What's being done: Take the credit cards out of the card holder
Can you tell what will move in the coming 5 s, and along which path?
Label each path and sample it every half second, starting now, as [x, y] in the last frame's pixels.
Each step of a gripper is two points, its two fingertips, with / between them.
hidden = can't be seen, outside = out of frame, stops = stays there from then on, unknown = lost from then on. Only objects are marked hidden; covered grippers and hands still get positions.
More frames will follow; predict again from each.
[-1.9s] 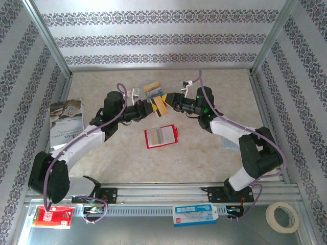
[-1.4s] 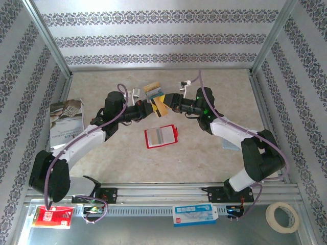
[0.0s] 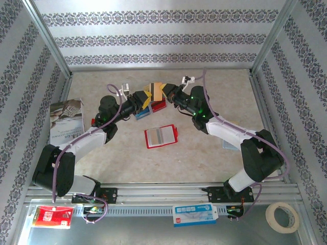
robot's left gripper: [151, 97]/[151, 94] [153, 95]/[153, 93] [154, 91]/[154, 91] [153, 91]/[153, 91] [151, 86]/[151, 86] [151, 83]/[151, 83] [152, 85]/[152, 85] [150, 85]/[150, 85] [148, 80]/[150, 83] [137, 76]/[146, 82] [114, 101]/[131, 101]
robot's right gripper: [160, 87]/[161, 87] [162, 86]/[163, 86] [164, 85]/[167, 92] [174, 98]/[184, 107] [176, 104]/[189, 113] [178, 105]/[190, 113] [175, 108]/[187, 116] [170, 108]/[182, 116] [170, 108]/[182, 116] [164, 114]/[179, 118] [151, 131]/[166, 130]

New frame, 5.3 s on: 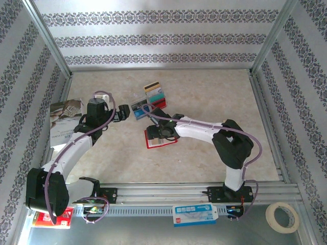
robot's left gripper: [110, 109]/[127, 107] [112, 108]/[128, 106] [120, 112]/[133, 110] [137, 126]/[144, 124] [153, 132]/[154, 132] [152, 136]/[152, 136] [153, 136]/[153, 135] [157, 134]/[158, 133] [166, 130]/[168, 130] [168, 132]/[171, 131] [143, 121]/[149, 118]
robot's right gripper: [151, 135]/[164, 133] [152, 138]/[164, 136] [155, 138]/[164, 137] [158, 137]/[163, 137] [160, 136]/[163, 136] [162, 135]/[165, 135] [173, 125]/[178, 125] [171, 122]/[177, 123] [173, 125]/[179, 126] [173, 125]/[180, 126] [161, 128]/[169, 128]

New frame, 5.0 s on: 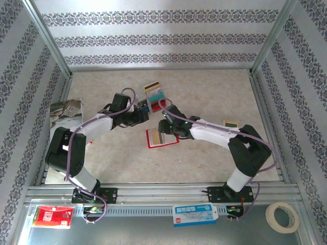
robot's left gripper: [144, 120]/[150, 118] [139, 131]/[145, 128] [147, 133]/[150, 132] [153, 135]/[154, 134] [153, 138]/[156, 136] [153, 137]/[155, 137] [154, 136]/[155, 136] [157, 133]/[158, 133] [156, 134]/[156, 134] [153, 133]/[154, 132] [161, 131]/[165, 129]
robot's right gripper: [162, 127]/[170, 128] [158, 135]/[166, 135] [161, 135]/[165, 135] [160, 135]/[164, 136] [161, 135]/[165, 135] [161, 135]/[165, 135] [161, 135]/[165, 135] [163, 134]/[166, 135] [166, 131]/[171, 132] [173, 124]/[179, 126] [174, 120]/[181, 122]

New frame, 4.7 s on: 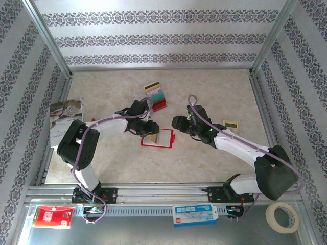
gold card with black stripe: [153, 136] [163, 138] [163, 138] [163, 138] [163, 138] [162, 137] [162, 137] [161, 137] [159, 137] [156, 137] [155, 137]
robot's left gripper: [155, 134]/[159, 132] [162, 130]/[167, 128] [156, 127]/[159, 125] [157, 131]/[158, 130] [159, 134]/[160, 134] [158, 135]/[159, 135] [159, 136]/[160, 136] [158, 136]/[159, 135] [155, 134]/[155, 134] stops
robot's right gripper: [173, 122]/[180, 124] [174, 118]/[181, 120] [163, 129]/[167, 130] [165, 134]/[168, 135] [167, 134]/[170, 135] [167, 135]/[170, 136] [166, 134]/[169, 135] [166, 134]/[168, 135] [166, 134]/[168, 135] [163, 131]/[166, 131] [160, 134]/[163, 134]

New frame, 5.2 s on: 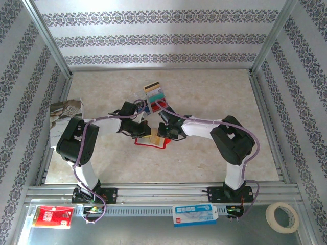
gold card with black stripe: [155, 137] [155, 137] [155, 137] [154, 137] [149, 134] [146, 123] [153, 112] [155, 106] [156, 101] [158, 98] [158, 97]
robot's left gripper: [152, 134]/[152, 134] [152, 134]/[152, 134] [152, 135]/[152, 135] [150, 134]/[150, 134] [145, 132]/[145, 132] [143, 121]/[143, 121] [151, 110]/[151, 110] [152, 107]/[152, 107] [151, 105]/[153, 102] [152, 102]/[153, 101] [153, 101]/[153, 101]
robot's right gripper: [160, 134]/[163, 135] [160, 134]/[162, 135] [158, 135]/[161, 136] [160, 136]/[163, 136] [160, 135]/[163, 136] [158, 117]/[163, 118] [156, 106]/[160, 109] [159, 101]/[159, 102] [161, 95]/[161, 95] [162, 92]/[162, 92] [162, 92]/[164, 95]

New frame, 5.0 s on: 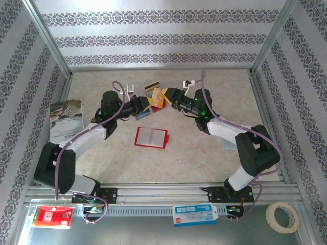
gold card with black stripe: [158, 97] [153, 92] [152, 85] [151, 84] [152, 87] stops
red card holder: [151, 138] [151, 138] [151, 138] [151, 138] [151, 138] [151, 138] [151, 138] [151, 138] [151, 138] [156, 135] [159, 133]
robot's left gripper: [153, 101]/[153, 101] [149, 94]/[149, 94] [149, 84]/[149, 84] [148, 82]/[148, 82] [148, 86]/[148, 86] [147, 84]/[149, 87] [140, 77]/[147, 82] [120, 104]/[133, 104] [111, 121]/[125, 117] [112, 118]/[126, 113] [109, 120]/[123, 114]
robot's right gripper: [162, 92]/[164, 95] [168, 106]/[175, 112] [170, 110]/[180, 117] [169, 109]/[180, 116] [170, 109]/[181, 116] [169, 109]/[180, 116] [166, 111]/[177, 118] [149, 130]/[162, 132] [147, 136]/[160, 137] [156, 131]/[168, 130] [146, 129]/[157, 127]

